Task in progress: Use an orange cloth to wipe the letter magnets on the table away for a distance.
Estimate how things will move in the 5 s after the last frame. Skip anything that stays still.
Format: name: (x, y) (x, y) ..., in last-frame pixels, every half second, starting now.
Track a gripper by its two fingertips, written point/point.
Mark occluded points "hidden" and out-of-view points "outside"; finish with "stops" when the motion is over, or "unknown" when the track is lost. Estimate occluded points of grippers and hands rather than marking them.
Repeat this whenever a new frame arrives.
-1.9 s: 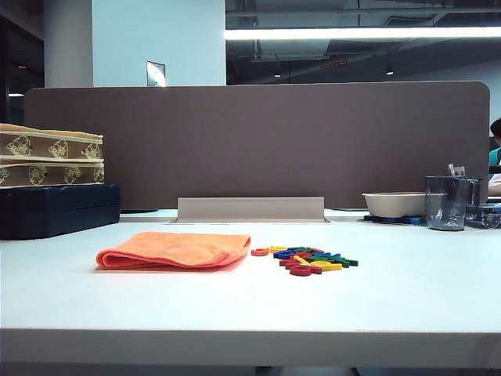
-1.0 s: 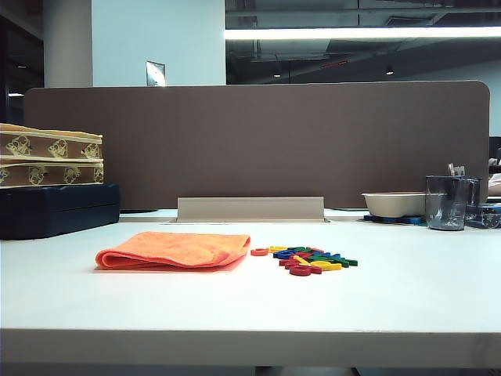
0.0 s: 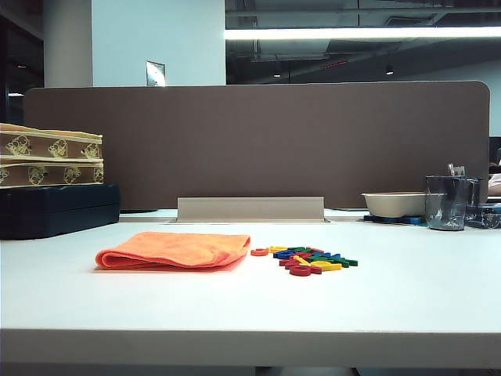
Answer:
orange cloth: (175, 250) (175, 250) (175, 250) (175, 250) (175, 250) (176, 250) (179, 249) (189, 249) (205, 250) (212, 250) (230, 250)
pile of colourful letter magnets: (308, 258) (308, 258) (308, 258) (308, 258) (308, 258) (308, 258) (308, 258) (308, 258) (310, 258) (312, 258) (321, 258)
slim yellow letter magnet: (301, 261) (301, 261) (301, 261) (301, 261) (301, 261) (301, 261) (301, 261) (301, 261) (301, 261) (301, 261) (312, 261)
robot's right gripper: outside (401, 50)/(410, 54) (289, 90)/(308, 98) (206, 138)/(228, 145) (163, 208)/(189, 207) (141, 235)/(171, 230) (157, 253)/(186, 245) (176, 255)/(195, 249) (193, 254)/(207, 251) (207, 260)/(216, 257) (226, 262)/(232, 260)

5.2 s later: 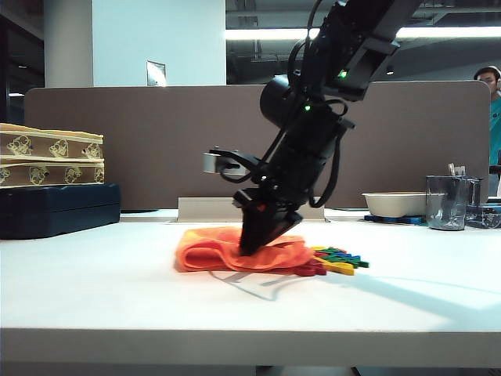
orange cloth: (243, 250) (262, 246) (273, 251) (342, 248) (402, 244) (462, 241) (488, 230) (450, 183) (353, 143) (339, 191) (348, 231)
pile of colourful letter magnets: (329, 258) (337, 259) (339, 259) (389, 259) (423, 258) hidden hidden hidden hidden hidden hidden
red looped letter magnet: (309, 271) (316, 271) (322, 273) (373, 272) (373, 272) (373, 272) (373, 272) (373, 272) (373, 272) (376, 272) (378, 273)
yellow letter magnet: (340, 268) (348, 269) (348, 270) (396, 273) stops
slim yellow letter magnet: (322, 262) (333, 262) hidden hidden (411, 267) (415, 266) stops
robot's right gripper: (239, 259)/(243, 257) (257, 234)/(260, 233) (273, 266)/(274, 265) (335, 255)/(336, 255) (407, 247)/(408, 246) (494, 245)/(495, 245) (494, 217)/(496, 217) (422, 146)/(423, 146) (350, 91)/(351, 91) (297, 115)/(298, 115) (352, 218)/(353, 218)

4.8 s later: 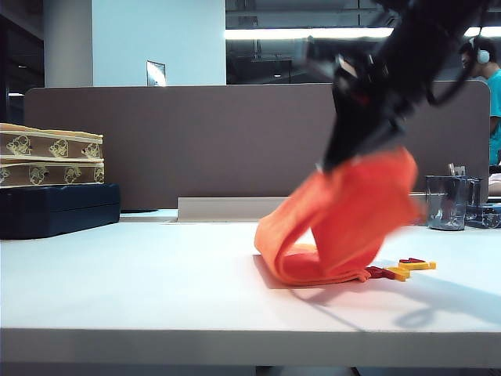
orange cloth: (339, 224) (364, 244) (401, 255) (462, 249) (489, 243) (499, 235) (481, 214) (417, 158) (365, 155) (330, 219) (315, 277)
robot's right gripper: (325, 175)/(326, 175) (384, 259)/(385, 258) (435, 249)/(437, 248) outside outside outside outside (458, 52)/(459, 53) (331, 23)/(331, 23) (319, 56)/(323, 59) (323, 3)/(329, 9)

